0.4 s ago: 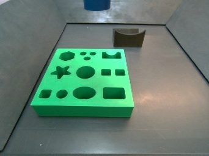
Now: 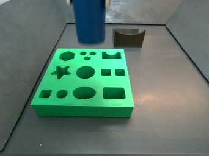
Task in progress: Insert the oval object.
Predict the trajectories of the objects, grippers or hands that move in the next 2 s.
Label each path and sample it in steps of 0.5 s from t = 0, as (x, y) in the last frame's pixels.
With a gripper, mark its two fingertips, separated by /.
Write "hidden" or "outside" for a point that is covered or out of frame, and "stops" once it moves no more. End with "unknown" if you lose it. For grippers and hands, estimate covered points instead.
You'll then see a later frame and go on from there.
blue oval peg: (90, 16) (86, 47) (83, 66) (81, 78) (83, 81)
robot gripper: (70, 5)/(107, 7) (70, 40)/(103, 44) (67, 62)/(97, 67) (65, 74)/(94, 80) (66, 80)/(96, 86)

